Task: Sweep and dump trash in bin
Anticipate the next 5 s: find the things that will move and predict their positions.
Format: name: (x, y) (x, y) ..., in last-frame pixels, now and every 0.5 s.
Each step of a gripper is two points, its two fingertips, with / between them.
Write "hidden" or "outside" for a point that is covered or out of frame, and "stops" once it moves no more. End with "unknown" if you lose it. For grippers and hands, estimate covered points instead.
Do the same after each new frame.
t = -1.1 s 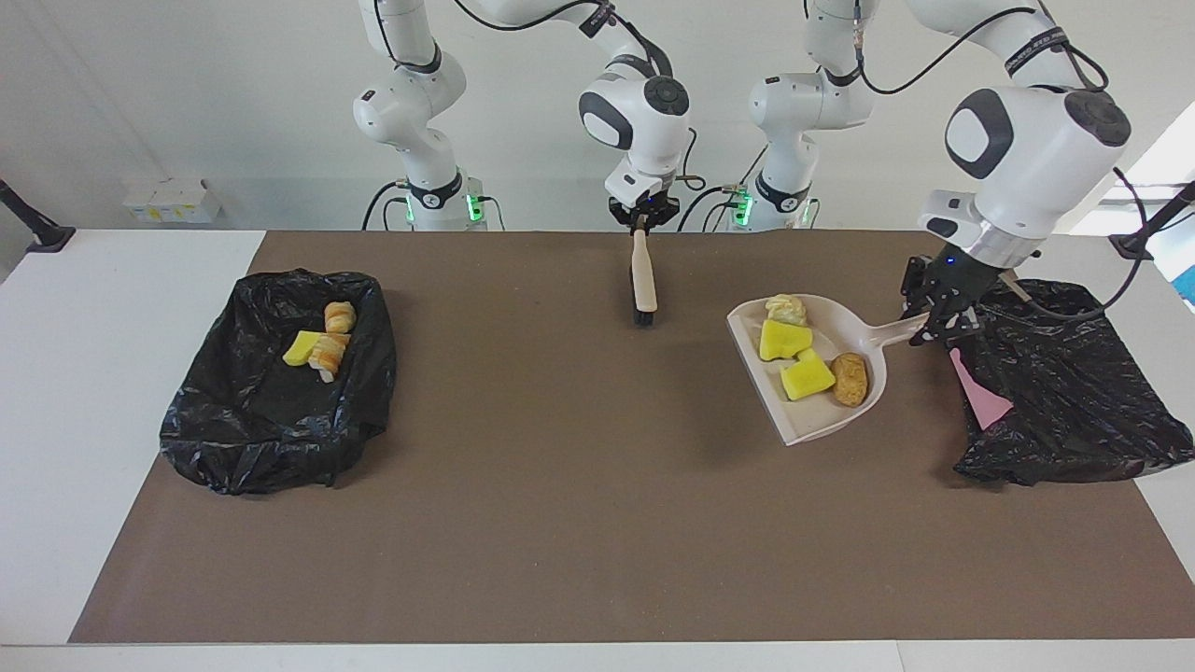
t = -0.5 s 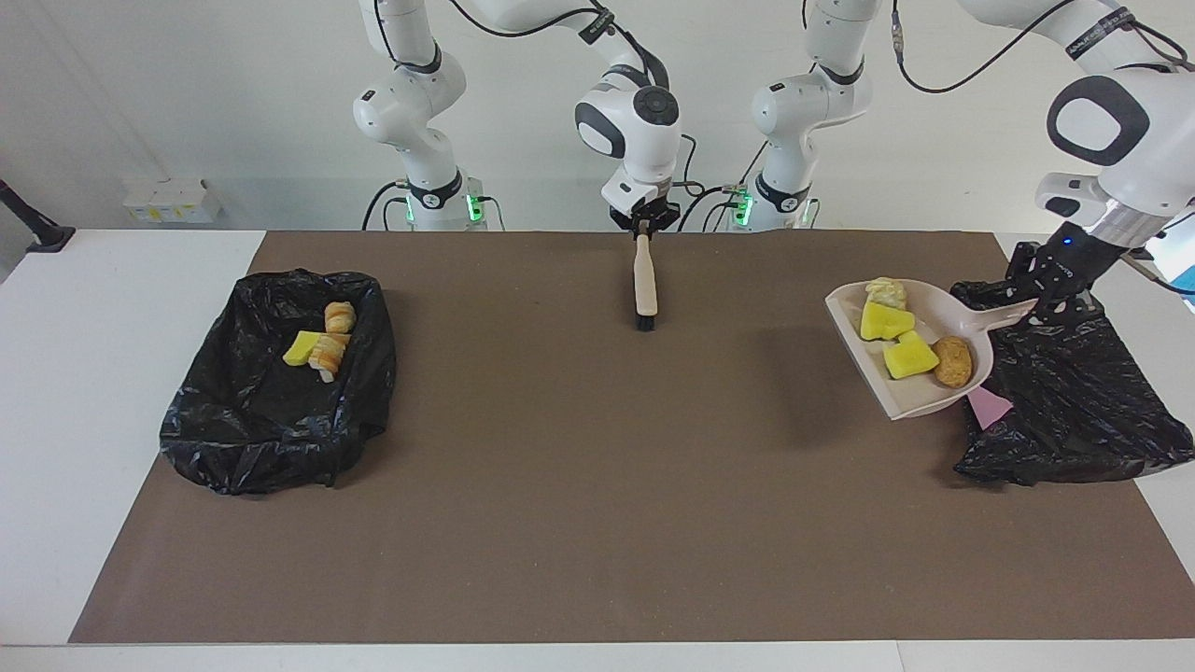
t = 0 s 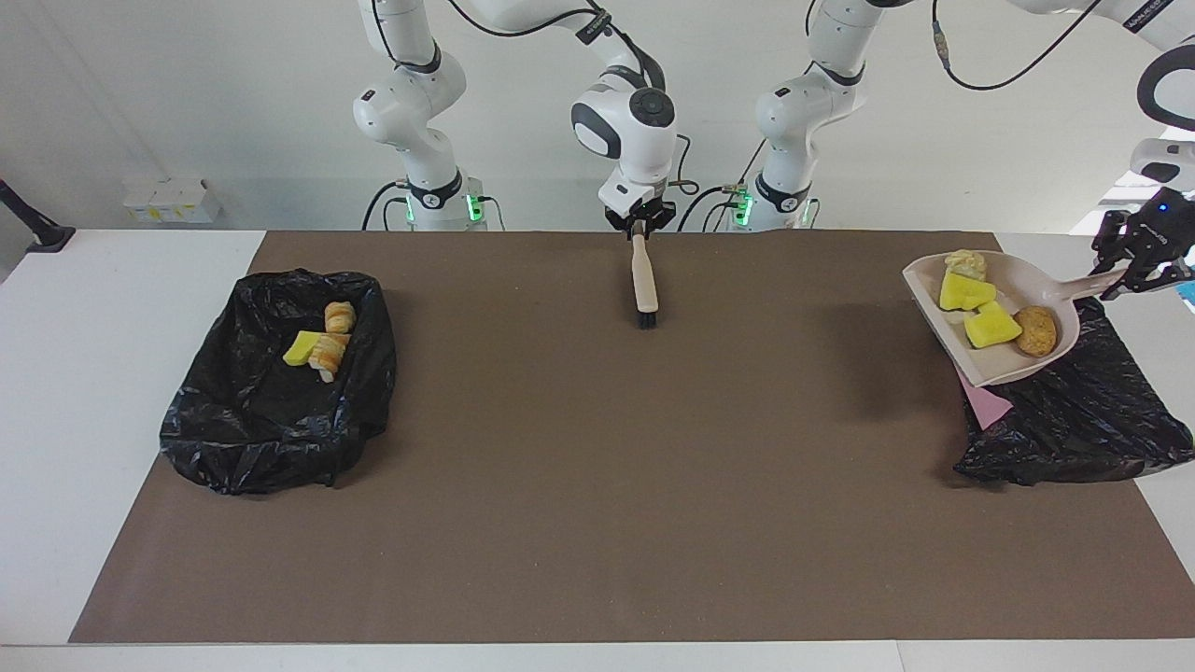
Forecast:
pale pink dustpan: (997, 314) (1080, 315) (1128, 326) (1136, 327) (1145, 326) (1112, 336) (1047, 354) (973, 373) (884, 382) (800, 393) (727, 420)
yellow sponge piece: (965, 291) (1045, 293) (1087, 309) (1045, 335) (1046, 351) stops
yellow sponge piece: (990, 327) (1073, 327) (1112, 343) (1037, 361) (1010, 362) stops
brown bread roll: (1036, 330) (1125, 325) (1164, 336) (1075, 389) (1051, 399) stops
pale pastry piece: (965, 265) (1043, 267) (1082, 283) (1006, 303) (991, 310) stops
robot's left gripper: (1097, 280)/(1110, 295) outside outside outside outside outside (1162, 281)/(1181, 296) (1065, 294)/(1086, 308) (933, 293)/(953, 305) (813, 287)/(834, 293) (734, 318)/(754, 321)
robot's right gripper: (630, 238)/(645, 237) (622, 245)/(655, 245) (587, 248)/(638, 251) (463, 257)/(523, 254) (375, 223)/(443, 228) (325, 218)/(393, 230) (312, 223)/(379, 236) (310, 218)/(375, 231) (304, 217)/(370, 228) (295, 220)/(362, 230) (295, 220)/(362, 230)

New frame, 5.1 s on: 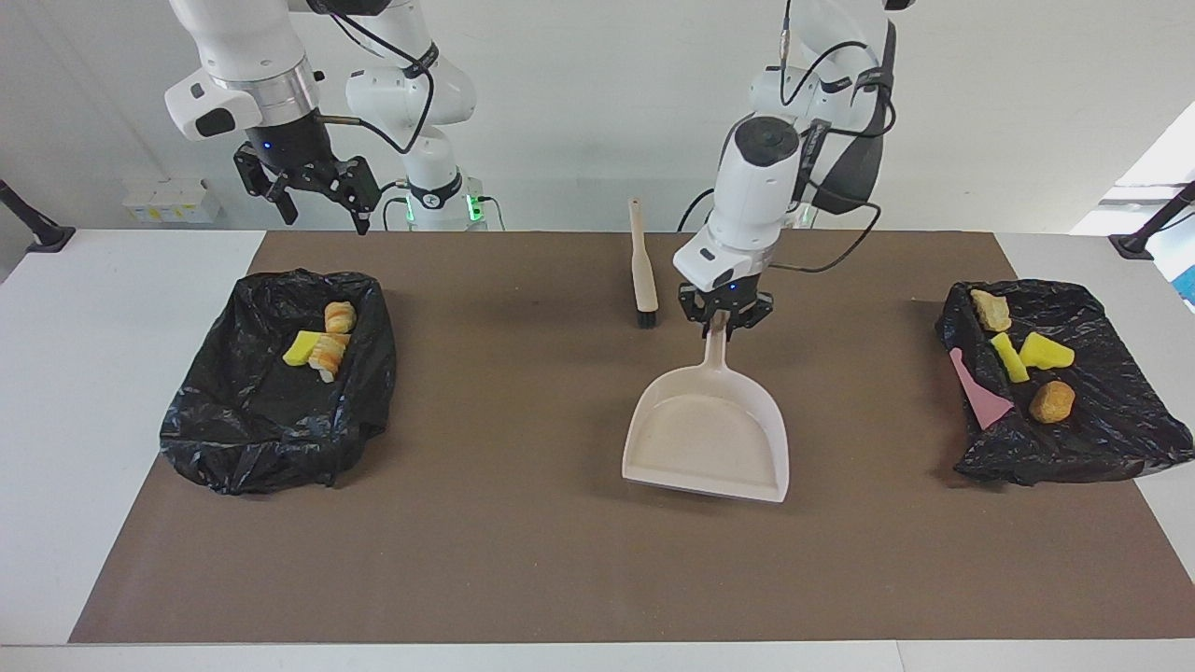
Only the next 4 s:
pale pink dustpan: (708, 427) (671, 448) stops
robot's left gripper: (708, 334)/(728, 337) (658, 368)/(677, 369) (676, 369)/(728, 367) (782, 368)/(837, 366) (870, 341)/(928, 344) (905, 314)/(967, 317) (924, 267)/(991, 271) (926, 251)/(994, 254) (924, 249)/(991, 253)

